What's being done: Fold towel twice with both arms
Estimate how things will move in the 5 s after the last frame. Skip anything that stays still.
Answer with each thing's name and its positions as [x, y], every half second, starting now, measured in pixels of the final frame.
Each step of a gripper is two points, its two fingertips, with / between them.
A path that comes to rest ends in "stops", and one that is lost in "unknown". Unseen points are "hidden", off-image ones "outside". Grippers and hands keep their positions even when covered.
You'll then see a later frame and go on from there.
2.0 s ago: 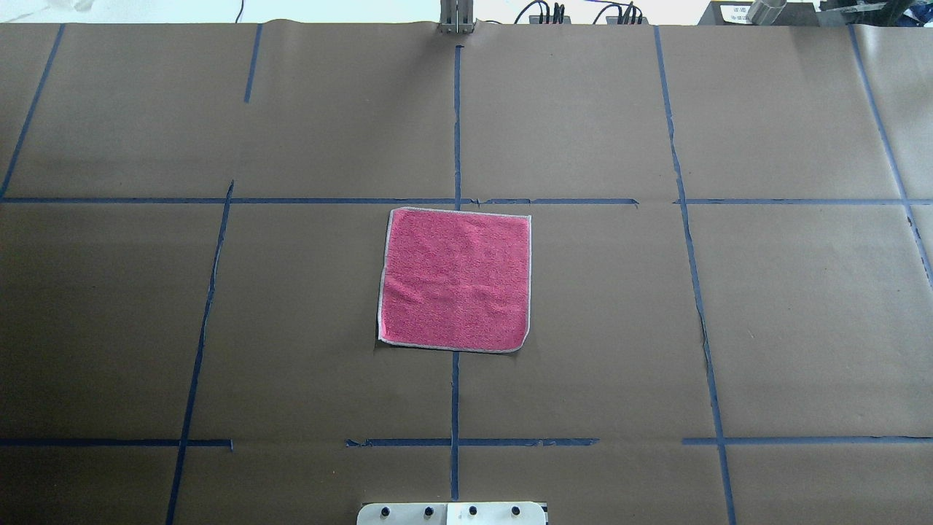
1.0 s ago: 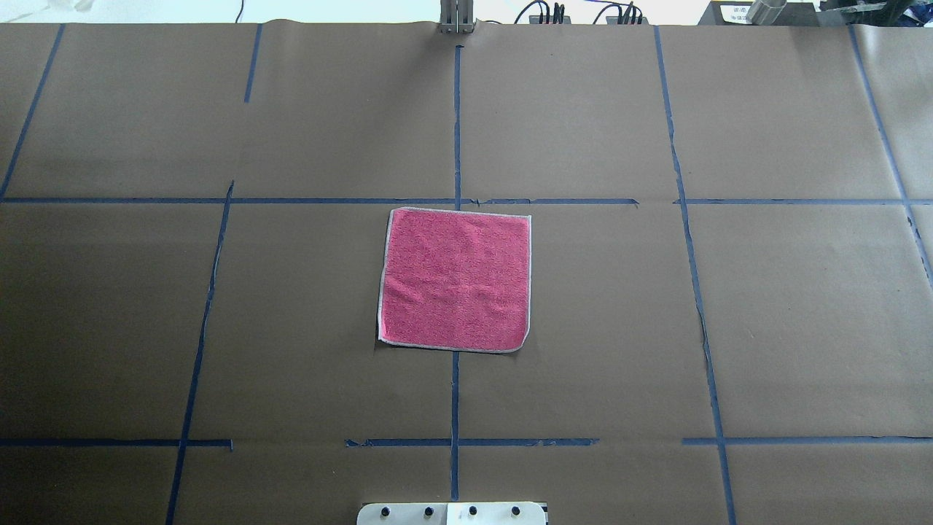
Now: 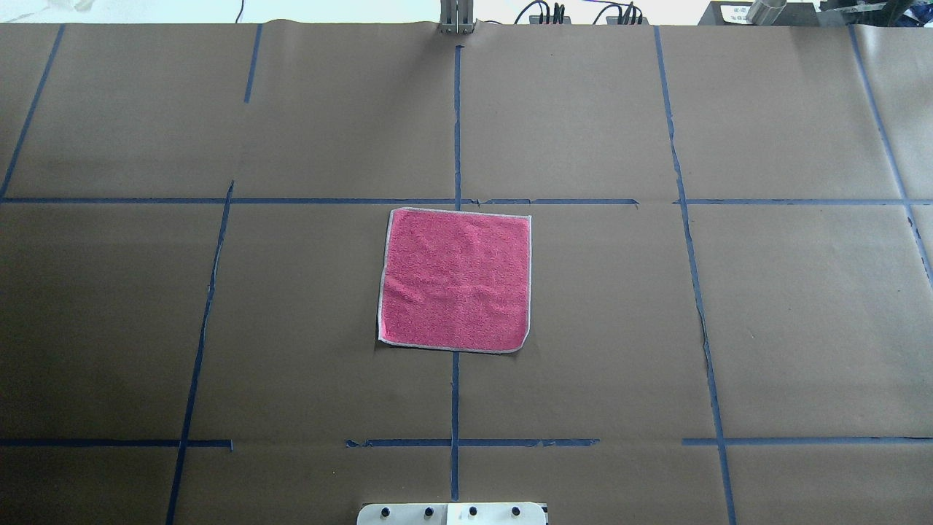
robot's left gripper: outside outside/[23, 137] [176, 175]/[236, 160] [312, 257]/[368, 238] [357, 314]/[408, 294] [363, 318]/[405, 302] [365, 324]/[406, 309] [372, 335]/[412, 321] [385, 333]/[389, 331] [382, 332]/[382, 332] [380, 332]/[380, 331]
robot's right gripper: outside [898, 151]/outside [792, 140]/[842, 142] [693, 154]/[743, 166] [668, 169]/[718, 185] [630, 188]/[681, 205] [613, 191]/[663, 210] [612, 191]/[662, 210] [612, 192]/[662, 210] [609, 196]/[659, 214] [563, 244]/[613, 266]

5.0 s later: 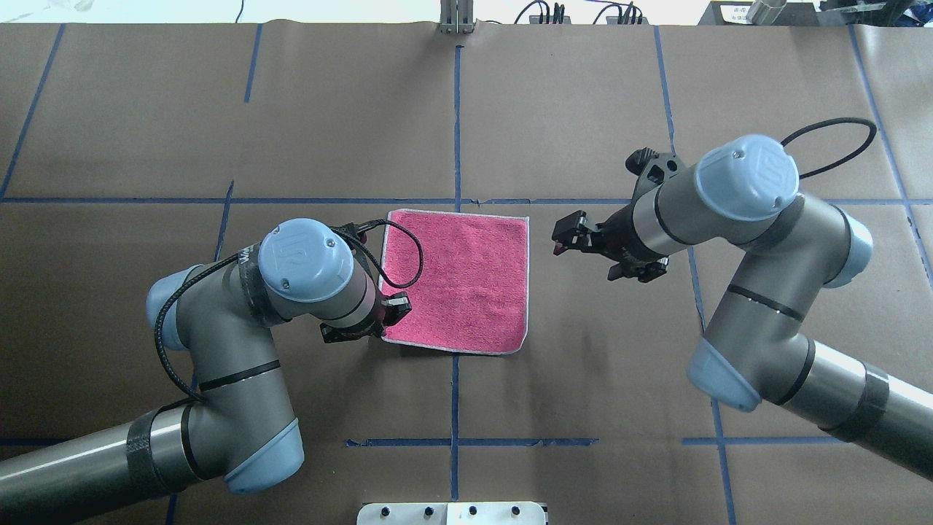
pink and gray towel: [455, 281] [455, 281] [455, 281] [455, 281] [455, 281] [455, 281] [455, 282] [454, 279] [454, 265] [455, 251] [456, 240]
robot's left gripper: [380, 332]/[380, 332] [381, 332]/[381, 332] [380, 332]/[380, 332] [379, 331]/[379, 331] [379, 331]/[379, 331] [379, 331]/[379, 331] [379, 331]/[379, 331] [381, 331]/[381, 331] [379, 308]/[380, 308] [386, 275]/[386, 275] [384, 238]/[384, 238]
robot's right gripper: [559, 250]/[608, 273] [503, 322]/[553, 349] [498, 345]/[544, 368] [501, 333]/[545, 355] [505, 326]/[545, 347] [504, 330]/[534, 346] [508, 339]/[520, 346] [511, 340]/[512, 340] [517, 305]/[517, 305] [519, 265]/[519, 265] [515, 225]/[515, 225]

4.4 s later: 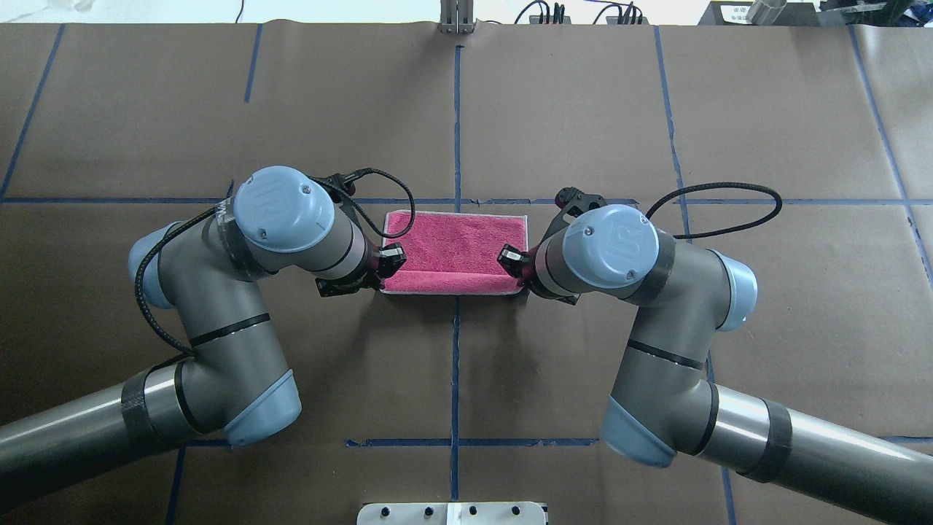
pink and gray towel: [455, 254] [456, 243] [457, 232] [458, 225] [458, 225] [458, 225] [458, 225] [458, 225] [458, 225] [459, 225] [474, 223]
robot's left gripper: [381, 282]/[381, 282] [385, 250]/[385, 250] [385, 212]/[396, 206] [361, 195]/[405, 172] [369, 206]/[414, 179] [388, 254]/[428, 221] [392, 286]/[429, 256] [389, 285]/[423, 258] [383, 269]/[413, 244] [385, 266]/[407, 247] [401, 253]/[402, 253]
robot's right gripper: [522, 275]/[522, 275] [516, 238]/[516, 238] [511, 190]/[514, 192] [523, 149]/[552, 169] [545, 116]/[588, 145] [588, 111]/[638, 134] [620, 113]/[673, 132] [629, 113]/[682, 132] [632, 113]/[684, 132] stops

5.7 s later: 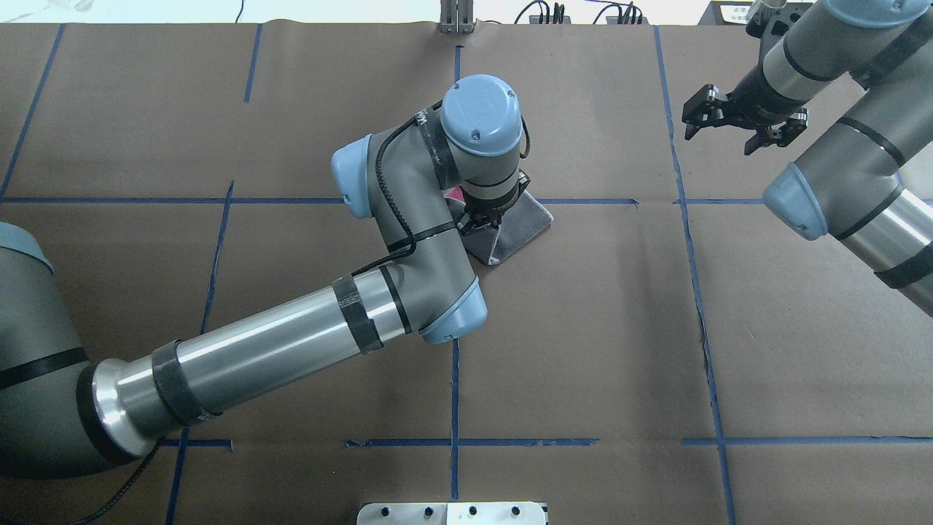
robot's left gripper: [485, 227]/[486, 226] [516, 215]/[517, 214] [538, 204]/[539, 204] [541, 208]/[558, 196] [530, 193]/[574, 160] [459, 170]/[508, 138] [278, 159]/[337, 141] [44, 149]/[106, 144] outside outside outside
robot's right gripper: [686, 135]/[740, 149] [723, 139]/[779, 149] [727, 137]/[783, 147] [729, 138]/[784, 148] [734, 137]/[790, 146] [807, 136]/[865, 133] outside outside outside outside outside

